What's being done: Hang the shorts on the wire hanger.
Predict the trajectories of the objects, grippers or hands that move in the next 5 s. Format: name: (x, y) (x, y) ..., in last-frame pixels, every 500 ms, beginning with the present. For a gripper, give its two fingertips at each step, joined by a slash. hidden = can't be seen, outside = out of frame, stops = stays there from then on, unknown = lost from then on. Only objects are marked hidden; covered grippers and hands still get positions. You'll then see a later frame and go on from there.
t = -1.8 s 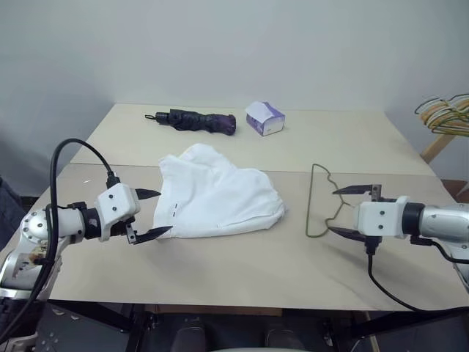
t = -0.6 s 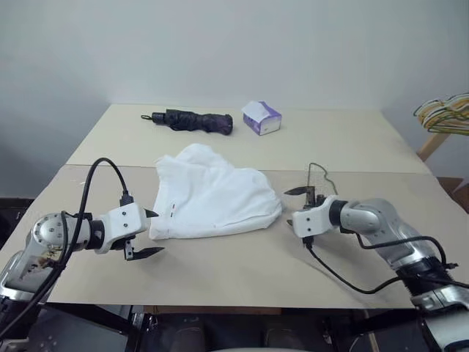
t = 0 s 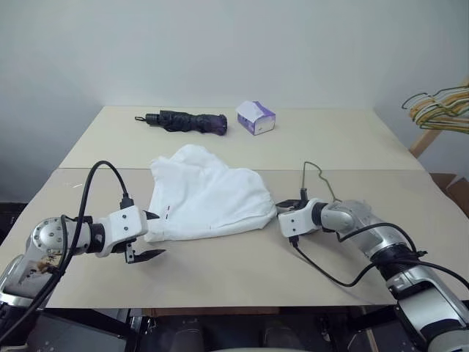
white shorts: (209, 197) (207, 197) (205, 198) (204, 202) (211, 189) (216, 123) (211, 147) (208, 214) (207, 227) (203, 232) (203, 232)
green wire hanger: (316, 199) (316, 199) (316, 199) (316, 199) (316, 199) (316, 199) (316, 199) (316, 199) (316, 199) (316, 199) (325, 202)
left gripper: (160, 218)/(166, 250) (162, 221)/(168, 251) (164, 223)/(167, 240) (155, 233)/(156, 241) (170, 173)/(169, 178) (149, 89)/(148, 94) (136, 162)/(136, 167) (149, 269)/(147, 277) (163, 256)/(159, 279) (199, 211)/(196, 252) (199, 199)/(198, 239)
right gripper: (275, 205)/(277, 217) (271, 206)/(273, 212) (269, 207)/(271, 211) (275, 221)/(276, 225) (269, 177)/(270, 181) (287, 108)/(287, 112) (288, 157)/(289, 161) (278, 235)/(282, 242) (292, 221)/(290, 239) (295, 188)/(278, 204) (324, 216)/(311, 231)

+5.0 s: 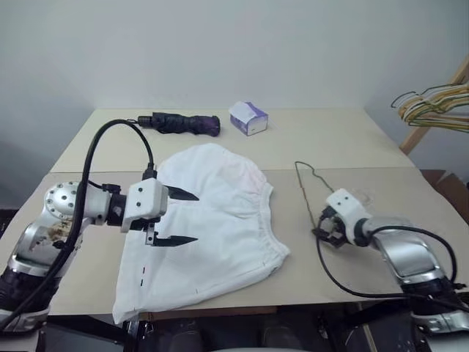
white shorts: (203, 232) (197, 233) (193, 234) stops
green wire hanger: (325, 202) (321, 198) (318, 196) (313, 183) (299, 152) (275, 145) (252, 138) (243, 140) (232, 124) (234, 117) (237, 121)
left gripper: (199, 199)/(198, 239) (210, 194)/(210, 235) (219, 189)/(221, 231) (215, 160)/(226, 187) (218, 128)/(222, 129) (222, 129)/(225, 130) (226, 130)/(229, 131) (228, 133)/(230, 133) (205, 117)/(209, 118) (198, 110)/(201, 111) (201, 114)/(203, 116)
right gripper: (324, 216)/(311, 231) (312, 207)/(299, 220) (300, 202)/(291, 210) (303, 198)/(297, 203) (298, 180)/(296, 183) (281, 178)/(279, 181) (264, 176)/(263, 179) (261, 174)/(248, 190) (287, 184)/(278, 201) (274, 196)/(273, 210) (265, 199)/(265, 206)

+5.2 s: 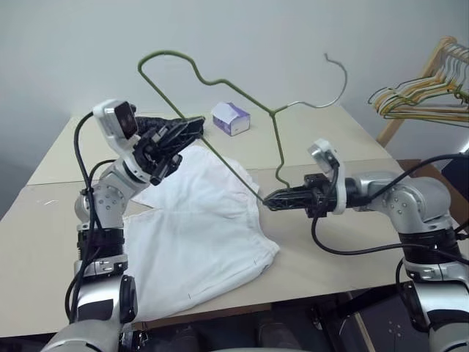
white shorts: (193, 234) (193, 234) (193, 234) (193, 234) (198, 233) (198, 233) (203, 230) (207, 219) (198, 224) (186, 232) (181, 236)
green wire hanger: (237, 124) (240, 126) (286, 153) (325, 219) (321, 224) (309, 223) (294, 209) (287, 181) (249, 186) (220, 195) (209, 194)
left gripper: (202, 117)/(205, 118) (217, 125)/(219, 131) (202, 177)/(215, 193) (209, 197)/(218, 221) (208, 199)/(218, 223) (207, 199)/(218, 223) (210, 200)/(222, 223) (211, 199)/(224, 222) (169, 125)/(182, 158) (182, 147)/(180, 181) (185, 170)/(180, 196)
right gripper: (263, 200)/(262, 203) (257, 199)/(257, 202) (289, 205)/(289, 208) (347, 261)/(347, 263) (339, 262)/(340, 264) (333, 262)/(334, 265) (315, 245)/(315, 247) (303, 220)/(303, 222) (283, 218)/(283, 220) (264, 216)/(265, 219) (257, 212)/(257, 216)

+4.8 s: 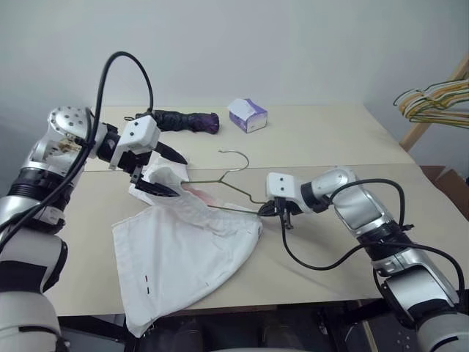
white shorts: (181, 236) (181, 237) (180, 236) (179, 234) (177, 233) (175, 234) (186, 231) (208, 225) (221, 215) (223, 212) (226, 213)
green wire hanger: (210, 193) (208, 195) (207, 191) (209, 169) (213, 151) (213, 151) (212, 156) (208, 169) (210, 168) (211, 163) (219, 166)
left gripper: (188, 164)/(180, 196) (180, 179)/(179, 196) (176, 182)/(179, 190) (178, 162)/(181, 171) (179, 146)/(184, 155) (179, 145)/(184, 154) (176, 150)/(181, 159) (171, 162)/(175, 171) (174, 160)/(178, 169) (176, 155)/(180, 164) (182, 158)/(187, 167)
right gripper: (257, 212)/(258, 215) (256, 213)/(257, 217) (259, 198)/(257, 210) (277, 180)/(267, 201) (281, 199)/(265, 213) (253, 215)/(243, 221) (257, 208)/(257, 210) (279, 189)/(278, 191) (281, 156)/(281, 160) (266, 154)/(266, 159) (256, 152)/(257, 159)

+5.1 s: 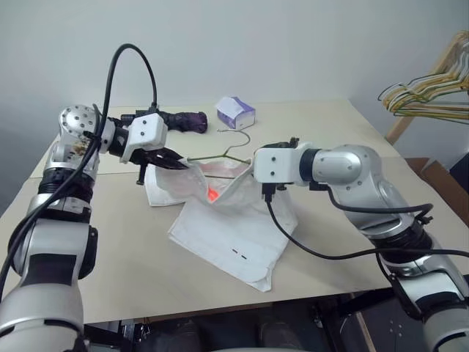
white shorts: (227, 213) (227, 215) (227, 216) (234, 212) (269, 202) (355, 188) (417, 177) (432, 165) (443, 180) (447, 183) (447, 193)
green wire hanger: (221, 166) (220, 166) (225, 174) (247, 167) (315, 159) hidden hidden hidden hidden hidden hidden
left gripper: (184, 158)/(189, 168) (183, 157)/(188, 167) (190, 154)/(190, 172) (168, 137)/(181, 166) (175, 131)/(192, 165) (195, 131)/(209, 164) (199, 128)/(213, 160) (199, 123)/(214, 157) (205, 122)/(218, 156) (207, 117)/(218, 155) (206, 118)/(217, 155)
right gripper: (254, 151)/(255, 158) (260, 160)/(251, 179) (259, 174)/(253, 184) (275, 179)/(273, 182) (322, 179)/(320, 182) (397, 160)/(395, 163) (444, 140)/(441, 143) outside outside outside outside

